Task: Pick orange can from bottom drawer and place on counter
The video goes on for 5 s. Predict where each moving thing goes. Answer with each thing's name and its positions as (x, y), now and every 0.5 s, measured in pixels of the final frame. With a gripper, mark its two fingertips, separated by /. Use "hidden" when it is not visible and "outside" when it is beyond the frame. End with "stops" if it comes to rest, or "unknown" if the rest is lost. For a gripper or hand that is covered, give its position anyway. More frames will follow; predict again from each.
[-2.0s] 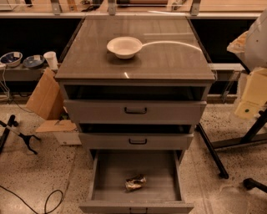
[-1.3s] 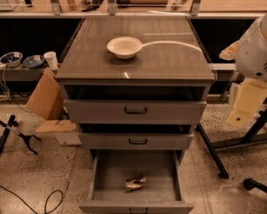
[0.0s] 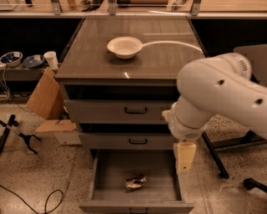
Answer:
robot gripper: (183, 173)/(163, 115) (171, 181)/(151, 127) (158, 187)/(139, 139) (153, 188)/(135, 146) (152, 188)/(133, 146) (147, 186)/(130, 149) (140, 186)/(127, 155) (138, 190)/(126, 159) (136, 190)/(126, 161) (137, 188)/(127, 160) (139, 188)/(129, 161)

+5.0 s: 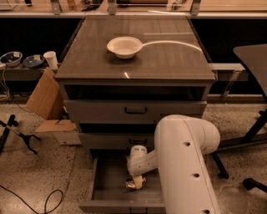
crushed orange can: (136, 183) (136, 183) (136, 183) (135, 182) (135, 179) (136, 176) (139, 174) (146, 172) (152, 171) (158, 170) (159, 154)
robot gripper: (139, 188)/(129, 161) (140, 191)/(130, 164) (140, 193)/(130, 166) (138, 193)/(130, 170) (135, 189)/(131, 174) (136, 185)/(132, 171) (139, 183)/(136, 169) (145, 181)/(142, 167) (151, 180)/(148, 166) (157, 179)/(154, 164) (158, 164)/(155, 148)

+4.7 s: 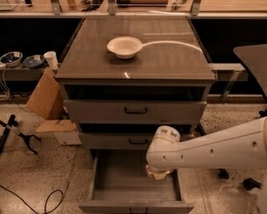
crushed orange can: (160, 169) (158, 146) (160, 123) (162, 101) (163, 81) (165, 67) (161, 58) (158, 54) (157, 55) stops
robot gripper: (159, 179)/(156, 163) (157, 156)/(155, 140) (157, 134)/(155, 117) (157, 113)/(155, 95) (158, 94)/(156, 75) (159, 79)/(157, 61) (157, 69)/(155, 52) (154, 64)/(152, 49) (153, 65)/(152, 50) stops

